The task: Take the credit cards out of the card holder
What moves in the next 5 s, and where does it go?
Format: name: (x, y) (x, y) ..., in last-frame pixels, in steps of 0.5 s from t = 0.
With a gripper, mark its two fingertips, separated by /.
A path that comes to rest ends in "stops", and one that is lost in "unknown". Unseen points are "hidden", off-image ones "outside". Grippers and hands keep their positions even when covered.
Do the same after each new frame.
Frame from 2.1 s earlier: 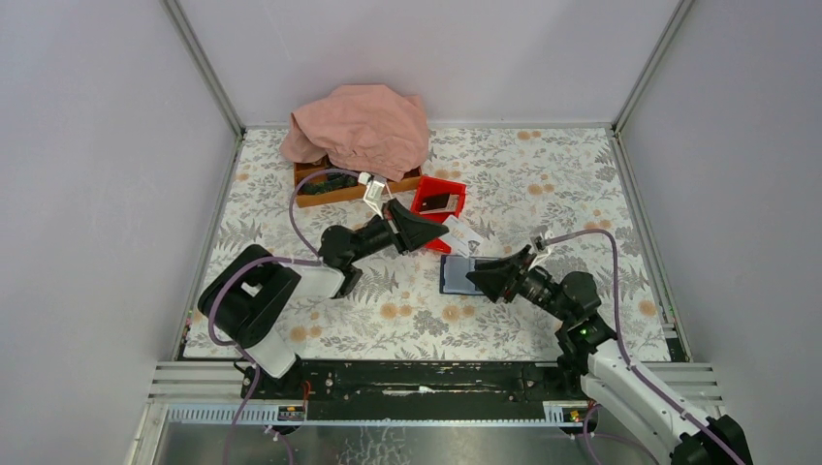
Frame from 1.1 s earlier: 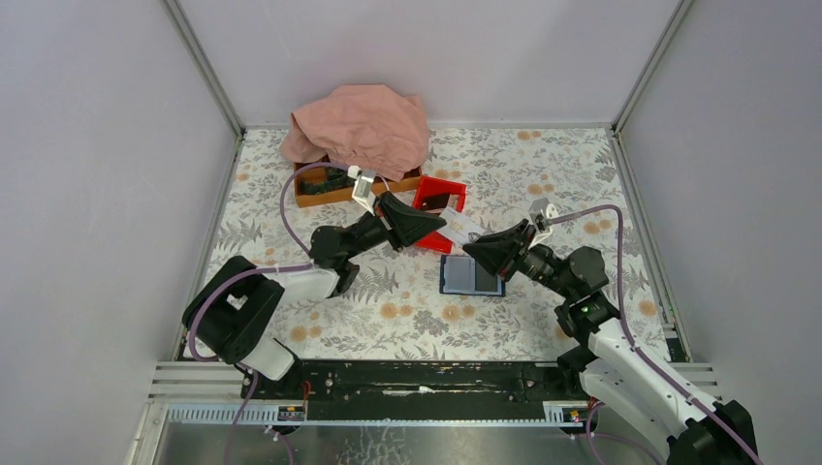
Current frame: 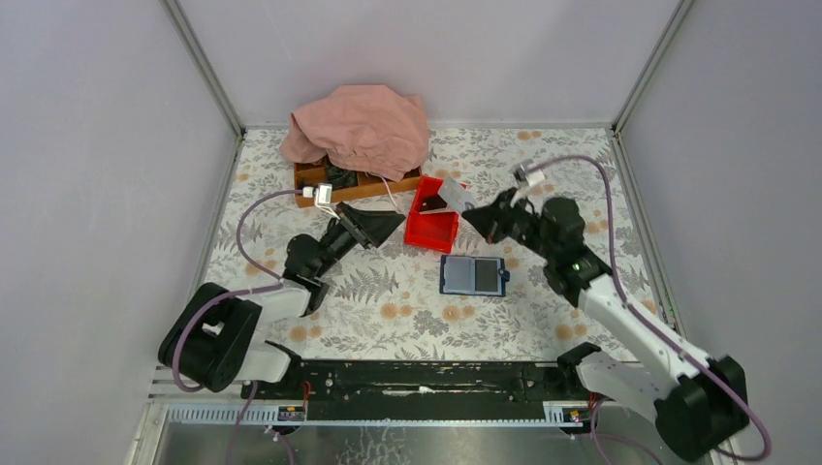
white credit card: (455, 195) (441, 182) (444, 212) (439, 197) stops
robot's left gripper: (397, 211)/(403, 213) (379, 223)/(392, 226) (375, 231)/(390, 233) (374, 231)/(389, 233) (374, 233)/(389, 235) (373, 232)/(389, 234) (400, 242)/(416, 247) (441, 261)/(441, 261) (455, 259)/(456, 259) stops
robot's right gripper: (464, 212)/(464, 212) (447, 193)/(447, 193) (450, 221)/(450, 221) (443, 204)/(443, 204) (441, 199)/(443, 199) (443, 204)/(449, 206) (490, 210)/(496, 211) (503, 268)/(503, 268) (501, 265)/(501, 265) (488, 271)/(488, 271) (492, 285)/(492, 285)

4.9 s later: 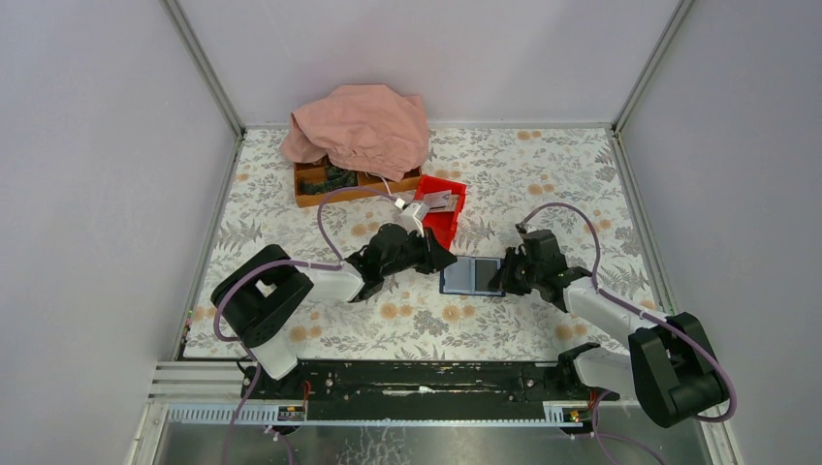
robot's left gripper: (456, 258)/(457, 258) (452, 257)/(461, 259) (455, 263)/(466, 264) (463, 263)/(473, 263) (464, 264)/(473, 263) (469, 267)/(478, 267) (473, 268)/(481, 266) (478, 267)/(484, 265) (482, 267)/(486, 265) (476, 268)/(479, 266) (466, 274)/(466, 274)

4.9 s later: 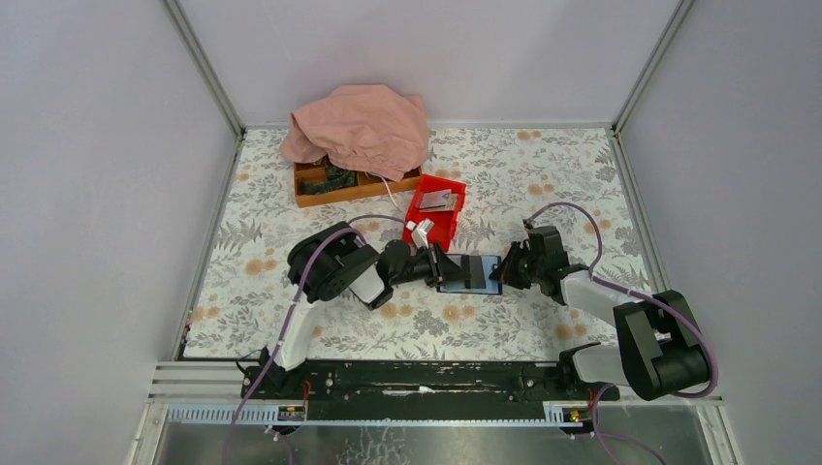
black credit card: (473, 271) (471, 270) (466, 266) (456, 261) (450, 232) (454, 217) (460, 216) (459, 221) (456, 242) (453, 258) (452, 251)
robot's left gripper: (467, 273)/(469, 272) (464, 274)/(464, 274) (460, 270)/(460, 270) (448, 267)/(448, 267) (441, 235)/(441, 235) (449, 228)/(449, 228) (459, 227)/(459, 227) (456, 227)/(457, 228) (443, 234)/(443, 240) (441, 256)/(441, 256) (435, 246)/(435, 246)
robot's right gripper: (492, 276)/(492, 276) (492, 276)/(492, 276) (493, 276)/(493, 276) (491, 282)/(492, 282) (476, 266)/(482, 261) (475, 247)/(477, 242) (473, 228)/(473, 226) (471, 226)/(471, 226) (466, 252)/(466, 252) (466, 264)/(466, 264) (466, 264)/(467, 259)

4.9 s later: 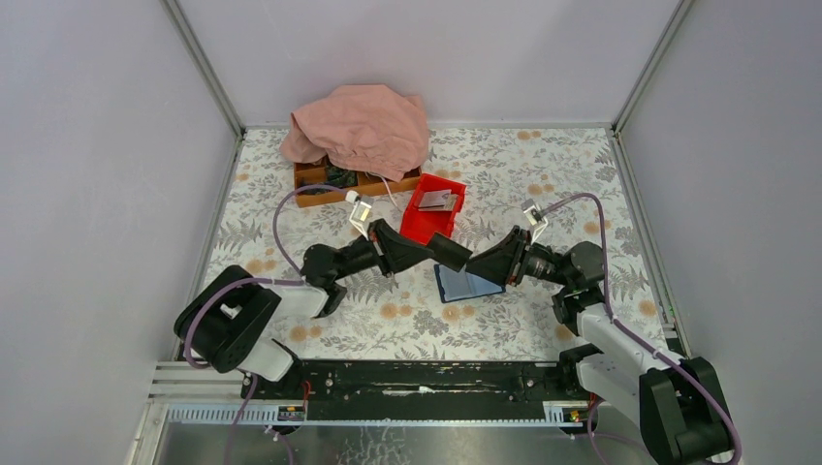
black credit card: (450, 252) (457, 250) (456, 242) (455, 234) (454, 216) (451, 204) (444, 199) (438, 195) stops
robot's left gripper: (434, 249)/(434, 249) (443, 248)/(443, 248) (441, 241)/(441, 241) (425, 235)/(430, 244) (391, 235)/(404, 238) (388, 236)/(404, 241) (383, 237)/(401, 242) (380, 236)/(398, 241) (380, 236)/(398, 242) (380, 238)/(401, 245) (417, 261)/(417, 261)
robot's right gripper: (466, 266)/(466, 261) (465, 259)/(466, 255) (466, 254)/(466, 254) (465, 246)/(465, 246) (463, 207)/(463, 207) (448, 210)/(448, 210) (445, 207)/(445, 207) (440, 198)/(440, 198) (437, 196)/(443, 199) (446, 198)/(454, 201) (476, 251)/(484, 252)

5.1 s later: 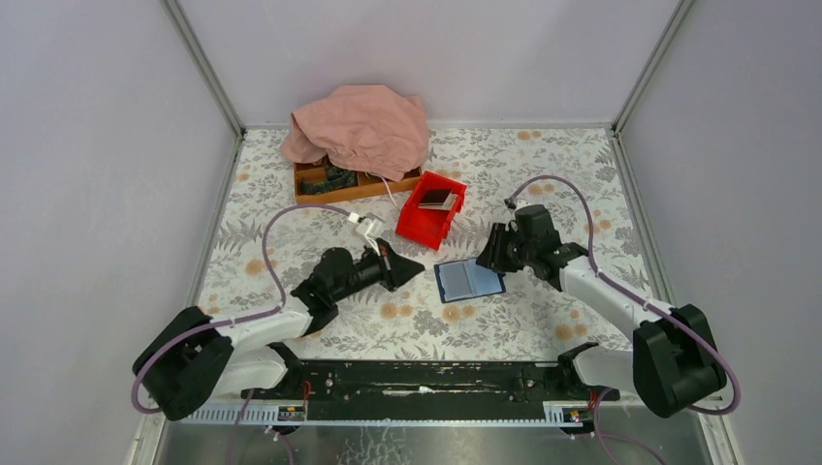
robot's left gripper: (425, 267)/(425, 267) (422, 253)/(425, 254) (414, 255)/(417, 256) (414, 256)/(417, 257) (413, 257)/(416, 258) (415, 260)/(418, 261) (425, 272)/(428, 273) (434, 282)/(434, 282) (453, 279)/(453, 279) (465, 275)/(465, 275) (475, 273)/(475, 273)
robot's right gripper: (477, 261)/(485, 262) (458, 279)/(476, 276) (447, 282)/(469, 277) (445, 284)/(469, 277) (449, 283)/(471, 277) (446, 284)/(466, 280) (445, 286)/(463, 284) (448, 284)/(465, 284) (452, 281)/(468, 282) (456, 272)/(475, 273) (467, 270)/(487, 269)

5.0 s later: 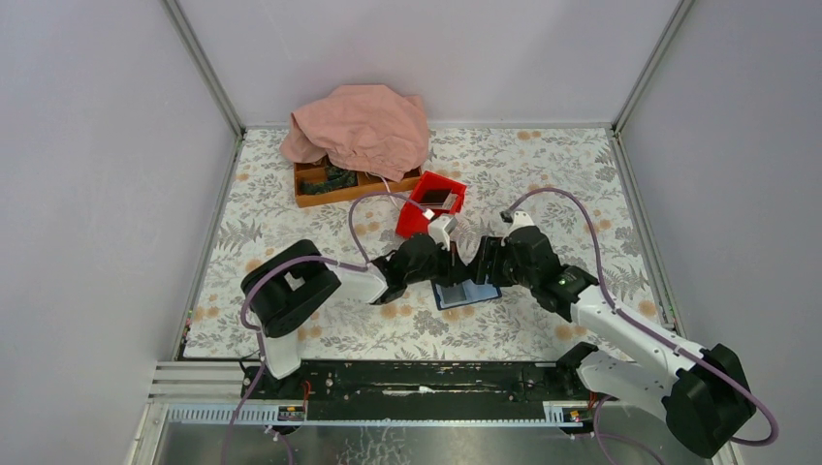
robot's left gripper: (473, 274)/(473, 274) (474, 268)/(474, 268) (419, 264)/(437, 267) (390, 256)/(408, 256) (387, 258)/(406, 258) (389, 260)/(407, 261) (393, 266)/(411, 266) (399, 268)/(416, 269) (419, 276)/(419, 276) (432, 272)/(432, 272) (436, 282)/(436, 282)
robot's right gripper: (466, 269)/(486, 269) (469, 271)/(489, 270) (452, 284)/(477, 279) (434, 283)/(461, 275) (439, 285)/(463, 278) (442, 283)/(461, 278) (441, 286)/(460, 281) (441, 286)/(459, 284) (439, 285)/(456, 283) stops

